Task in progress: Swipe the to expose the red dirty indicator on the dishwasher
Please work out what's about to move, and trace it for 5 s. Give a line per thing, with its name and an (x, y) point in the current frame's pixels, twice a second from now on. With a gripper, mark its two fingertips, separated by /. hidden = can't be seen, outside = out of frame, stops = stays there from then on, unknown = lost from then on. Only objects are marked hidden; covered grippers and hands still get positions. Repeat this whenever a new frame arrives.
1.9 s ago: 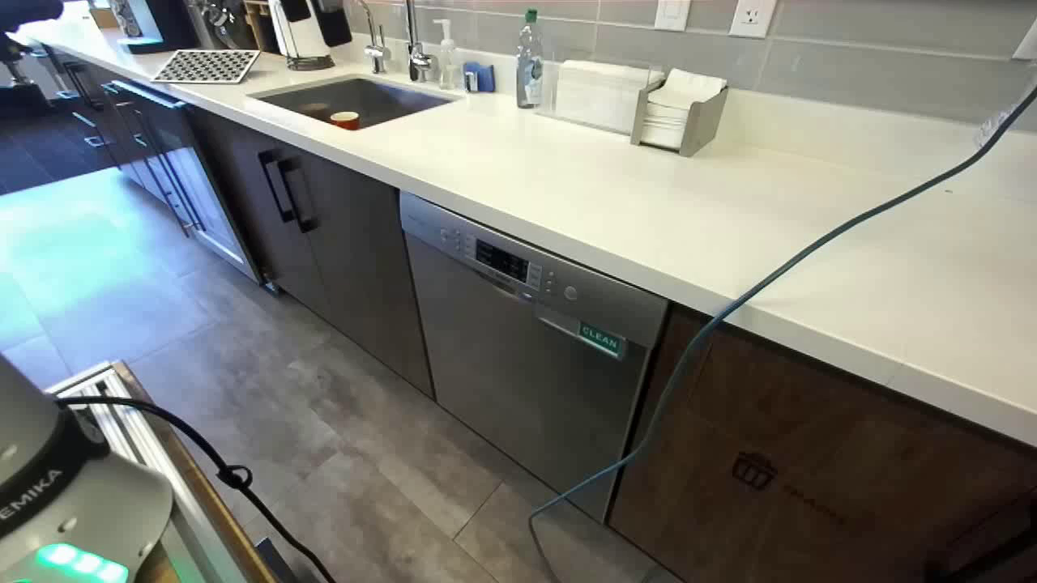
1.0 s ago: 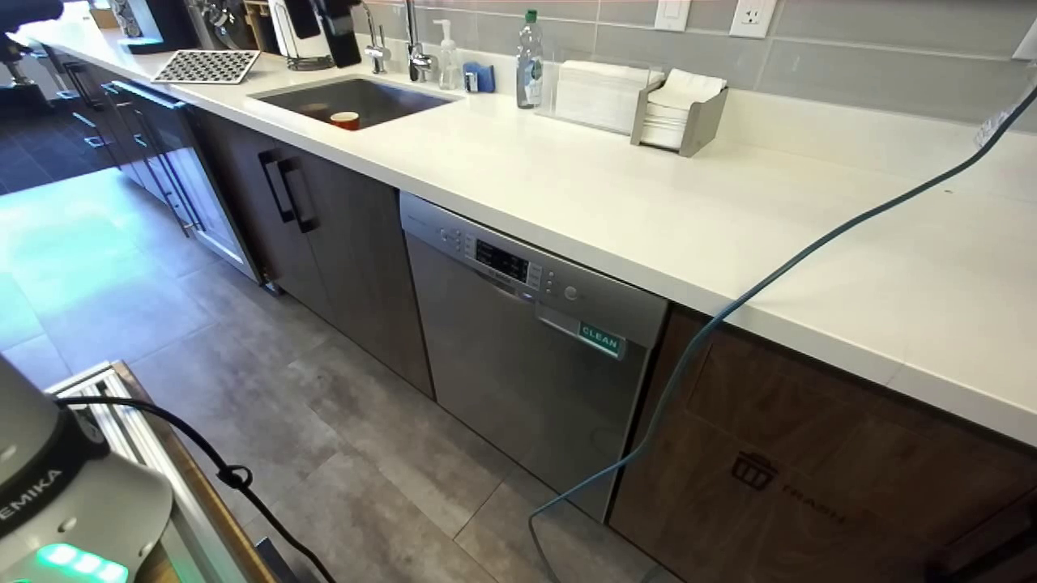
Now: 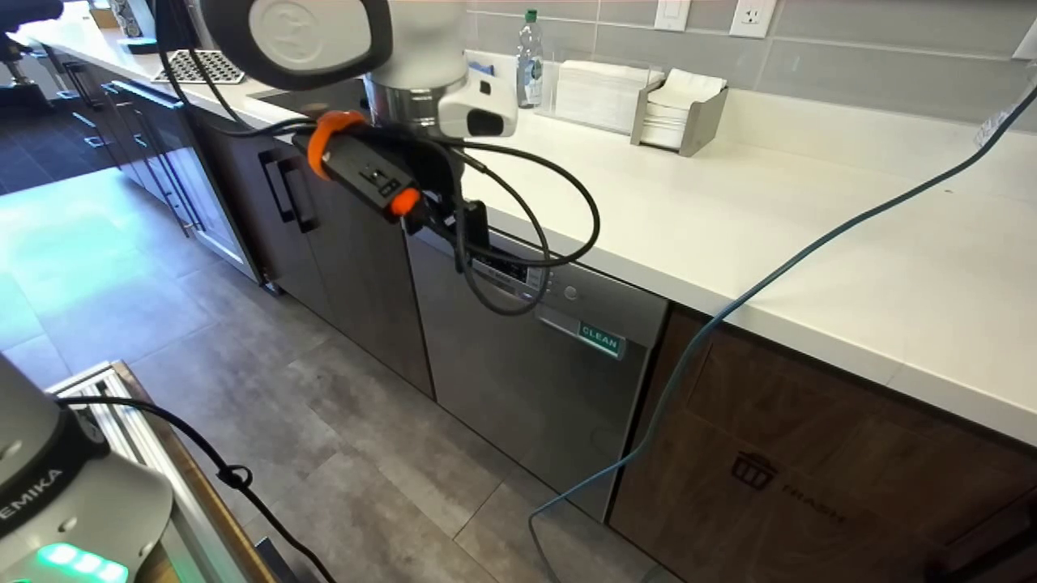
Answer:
gripper: (464, 268)/(419, 233) (492, 285)/(448, 251) (496, 294)/(453, 258) (500, 303)/(458, 268) (530, 321)/(485, 292) (559, 324)/(513, 299) (571, 337)/(528, 313) (582, 333)/(551, 316) (587, 336)/(554, 318) (577, 338)/(567, 332) (576, 338)/(576, 337)

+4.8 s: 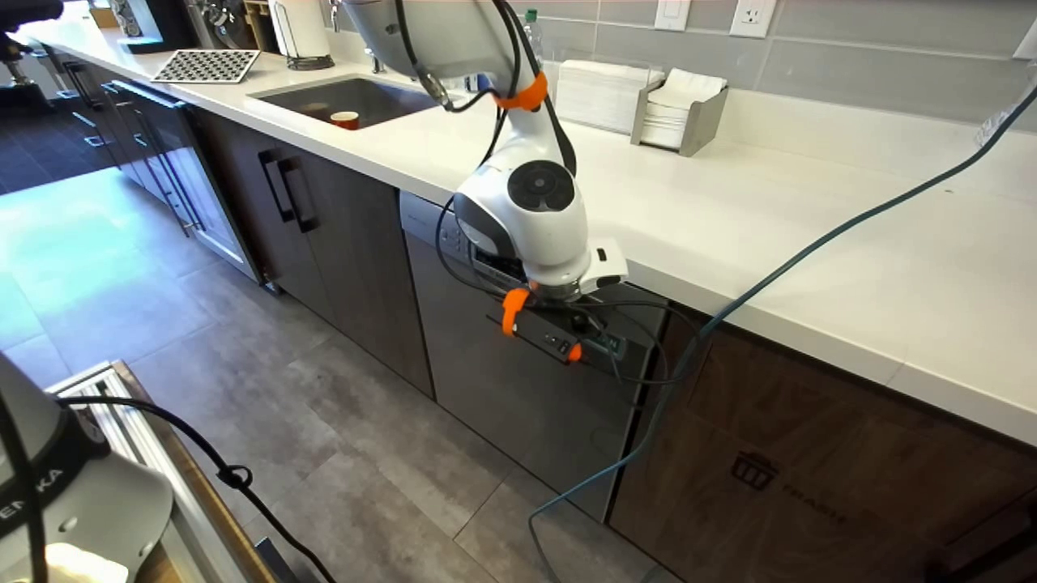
grey indicator slider cover: hidden hidden hidden (567, 325) (583, 332) (588, 334) (597, 338) hidden hidden hidden (601, 340)
gripper: (576, 338)/(576, 337) (576, 338)/(576, 337) (581, 339)/(581, 339) (589, 344)/(589, 344) (608, 354)/(607, 353) (613, 357)/(613, 356) (633, 368)/(615, 355) (657, 379)/(615, 351) (633, 396)/(589, 364) (604, 372)/(559, 343) (562, 348)/(515, 324)

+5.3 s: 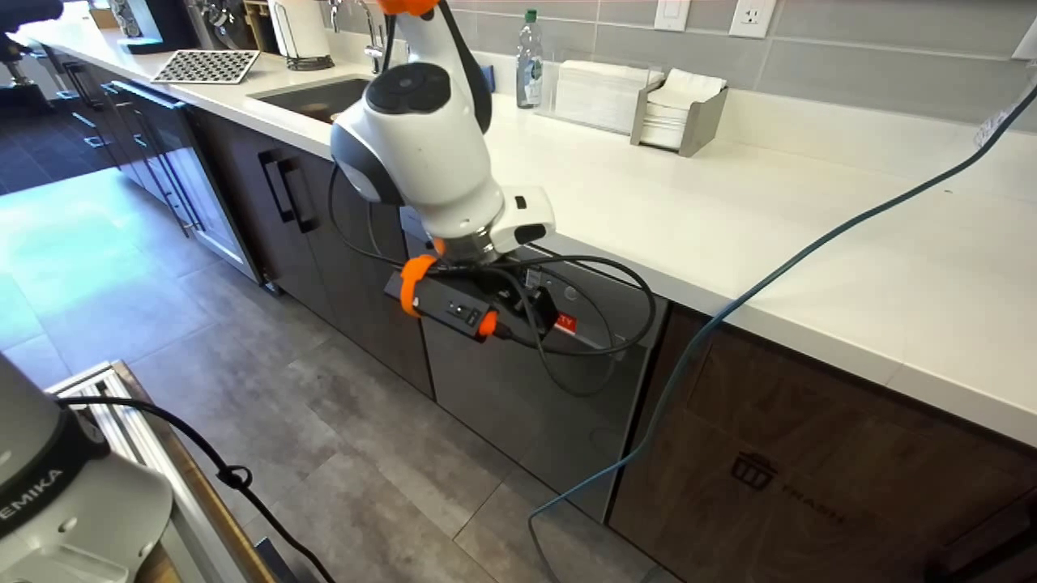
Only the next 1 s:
gripper: (542, 336)/(493, 315) (512, 303)/(464, 286) (514, 290)/(465, 277)

